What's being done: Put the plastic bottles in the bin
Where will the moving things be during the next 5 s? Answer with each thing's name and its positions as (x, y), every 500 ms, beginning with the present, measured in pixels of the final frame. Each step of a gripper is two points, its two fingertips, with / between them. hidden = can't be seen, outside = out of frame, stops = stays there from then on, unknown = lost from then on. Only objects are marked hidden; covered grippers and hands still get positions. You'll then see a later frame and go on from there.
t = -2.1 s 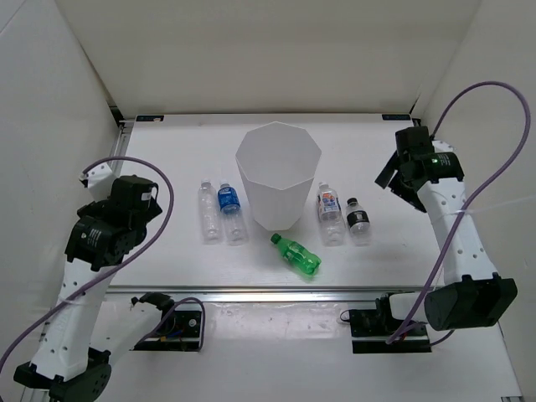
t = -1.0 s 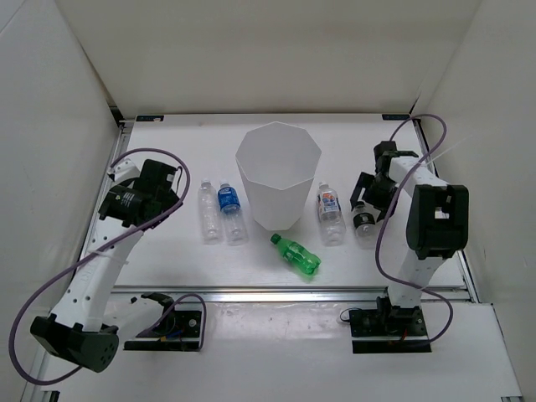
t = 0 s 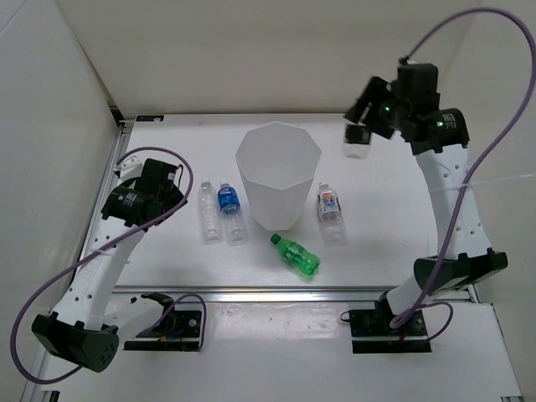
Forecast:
small clear bottle with black label: (358, 134) (298, 163) hidden hidden hidden hidden hidden hidden hidden hidden hidden
clear unlabelled bottle: (209, 212) (209, 212) (209, 212) (204, 199) (200, 142) (274, 112) (270, 180) (266, 183) stops
clear bottle with white, blue and orange label: (330, 214) (330, 214) (330, 214) (330, 214) (330, 214) (330, 214) (330, 214) (330, 215) (336, 200) (329, 103) (276, 149)
robot's left gripper: (147, 222)/(174, 203) (172, 210)/(199, 196) (189, 207)/(214, 198) (197, 214)/(215, 207) (171, 129)/(188, 116) (273, 131)/(298, 130) (242, 114)/(277, 110) (173, 189)/(203, 175) (168, 226)/(195, 209) (174, 232)/(198, 214) (181, 215)/(206, 200)
robot's right gripper: (346, 116)/(365, 125) (274, 138)/(303, 143) (294, 125)/(325, 127) (300, 130)/(331, 132) (302, 145)/(332, 149) (331, 152)/(358, 165) (333, 181)/(357, 197) (316, 211)/(342, 221) (326, 203)/(344, 209) (304, 110)/(324, 116) (271, 151)/(300, 152)

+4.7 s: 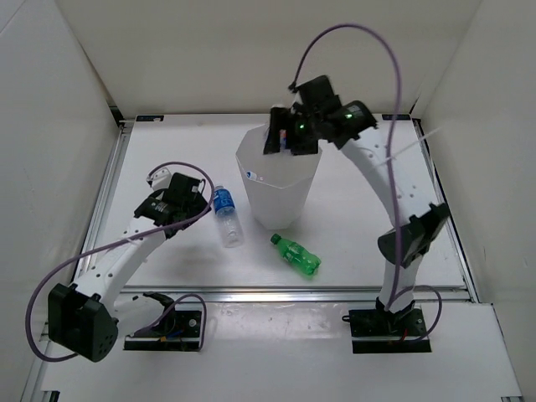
clear bottle with blue label: (227, 214) (227, 214) (225, 214) (204, 157) (263, 116) (291, 144) (294, 159) (284, 162) (276, 166) stops
clear bottle with white, blue and orange label: (280, 134) (272, 163) (269, 178) stops
green plastic bottle: (296, 255) (296, 255) (296, 255) (296, 255) (296, 255) (296, 255) (296, 255) (296, 255) (296, 255) (303, 263) (305, 206)
robot's left gripper: (177, 225)/(201, 209) (195, 211)/(219, 199) (212, 218)/(234, 208) (202, 187)/(217, 179) (249, 105)/(269, 101) (248, 121)/(282, 119) (143, 165)/(174, 150) (154, 220)/(183, 204) (156, 228)/(186, 214) (155, 233)/(185, 218) (157, 240)/(185, 224)
robot's right gripper: (266, 151)/(291, 152) (292, 125)/(323, 128) (313, 120)/(344, 124) (324, 124)/(354, 130) (324, 128)/(350, 141) (323, 130)/(347, 145) (325, 191)/(347, 202) (304, 243)/(326, 246) (290, 249)/(310, 250) (294, 260)/(308, 260) (304, 231)/(319, 227)

